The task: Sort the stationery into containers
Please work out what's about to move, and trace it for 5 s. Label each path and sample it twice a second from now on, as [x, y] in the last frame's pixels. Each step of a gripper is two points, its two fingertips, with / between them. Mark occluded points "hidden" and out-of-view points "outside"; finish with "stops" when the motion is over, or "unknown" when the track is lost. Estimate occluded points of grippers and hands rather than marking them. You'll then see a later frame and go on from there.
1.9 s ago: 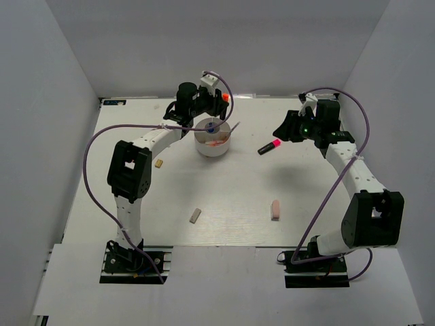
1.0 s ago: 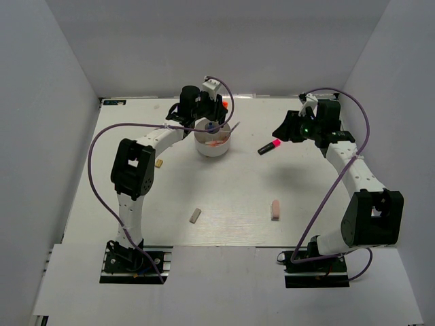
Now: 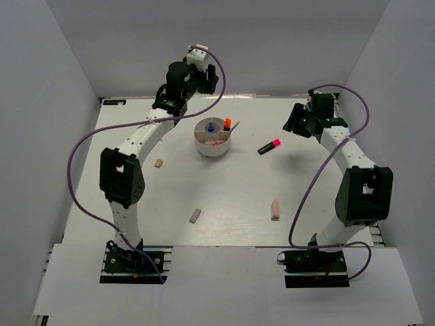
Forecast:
pink-capped black highlighter: [269, 147] [269, 147] [269, 147] [268, 140] [264, 112] [249, 91] [232, 100] [221, 107] [218, 109] [219, 111] [220, 122]
robot's left gripper: [204, 73]/[218, 78] [178, 92]/[194, 96] [175, 101]/[192, 104] [173, 104]/[190, 107] [169, 110]/[190, 111] [169, 112]/[190, 113] [162, 114]/[182, 113] [160, 115]/[181, 113] [159, 115]/[180, 114] [159, 115]/[180, 114] [154, 118]/[174, 115]
robot's right gripper: [283, 128]/[293, 131] [272, 135]/[284, 141] [273, 142]/[281, 146] [272, 142]/[275, 143] [269, 109]/[271, 110] [253, 77]/[254, 77] [231, 87]/[232, 86] [220, 97]/[221, 95] [219, 99]/[220, 98] [218, 100]/[220, 99] [215, 104]/[222, 100]

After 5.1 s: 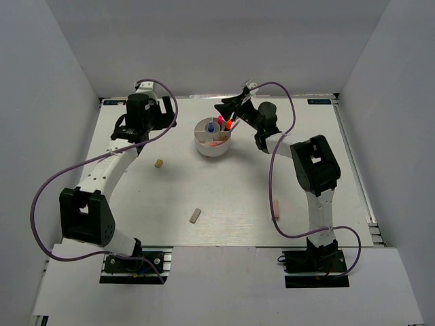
pink mini stapler: [275, 210] [275, 210] [275, 210] [275, 210] [276, 214] [274, 211] [253, 187] [232, 173] [219, 170] [213, 172] [211, 170]
robot's left gripper: [153, 118]/[174, 116] [153, 139]/[173, 141] [154, 140]/[174, 142] [151, 141]/[171, 142] [150, 140]/[171, 142] [151, 141]/[171, 142] [177, 144]/[190, 150] [200, 157]/[200, 167] [207, 165]/[205, 176] [209, 164]/[207, 175] [209, 168]/[209, 172]
robot's right gripper: [215, 105]/[222, 100] [235, 83]/[244, 78] [266, 160]/[274, 158] [268, 195]/[275, 196] [271, 206]/[283, 208] [273, 211]/[278, 212] [251, 178]/[254, 177] [232, 168]/[233, 165] [219, 167]/[219, 164] [214, 171]/[214, 168] [212, 169]/[211, 166]

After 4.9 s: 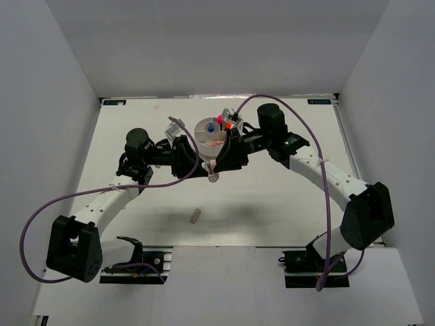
pink mini stapler: [211, 170] [211, 166] [196, 128] [189, 104] [195, 111] [202, 117] [201, 118] [201, 119] [202, 122] [202, 128] [203, 128]
robot's left gripper: [209, 167]/[208, 173] [207, 164]/[208, 167] [190, 135]/[193, 135] [184, 105]/[189, 106] [191, 111]/[195, 113] [199, 117]/[203, 119] [197, 118]/[202, 119] [197, 118]/[202, 120] [199, 119]/[203, 121] [195, 117]/[206, 122] [194, 118]/[198, 121]
robot's right gripper: [212, 169]/[211, 166] [211, 169]/[211, 160] [226, 130]/[236, 126] [241, 128]/[253, 124] [242, 128]/[253, 124] [242, 129]/[252, 124] stops

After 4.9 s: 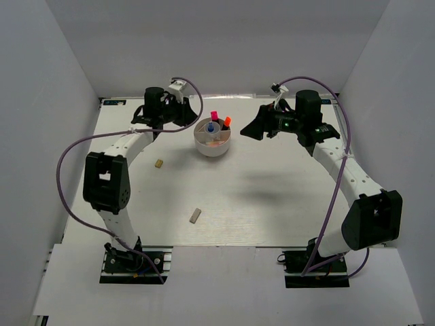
grey eraser: [195, 216] hidden hidden hidden [195, 216] [195, 216] [195, 216] [199, 203] hidden hidden [199, 137]
robot's left gripper: [196, 116]/[199, 117] [199, 183]/[202, 192] [196, 217]/[200, 225] [194, 215]/[200, 221] [189, 201]/[195, 208] [193, 207]/[202, 215] [197, 208]/[202, 212] [197, 209]/[201, 212] [198, 154]/[202, 156] [193, 123]/[197, 123] [199, 120]/[203, 120]
robot's right gripper: [241, 131]/[250, 127] [244, 147]/[254, 144] [249, 146]/[260, 142] [250, 148]/[262, 144] [250, 148]/[261, 145] [250, 148]/[261, 145] [251, 148]/[262, 145] [251, 149]/[262, 145] [250, 149]/[261, 146] [249, 145]/[260, 141] [249, 145]/[260, 141]

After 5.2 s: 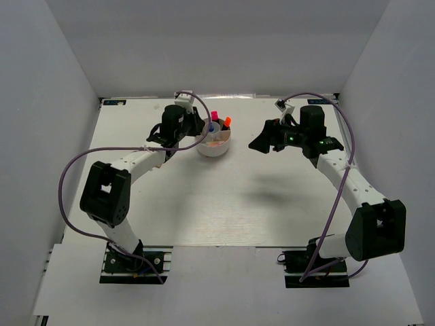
grey eraser: [199, 137] [200, 138] [208, 141] stops
small yellow eraser: [158, 164] [158, 164] [158, 164] [158, 164] [158, 164] [161, 162] [170, 156] hidden hidden [205, 137] [207, 143]
robot's left gripper: [201, 122]/[204, 122] [202, 125]/[205, 125] [195, 128]/[206, 128] [161, 133]/[172, 135] [150, 162]/[161, 165] [155, 163]/[164, 165] [169, 156]/[173, 156] [190, 127]/[193, 127] [199, 129]/[202, 129] [203, 130]/[206, 131] [200, 127]/[209, 129]

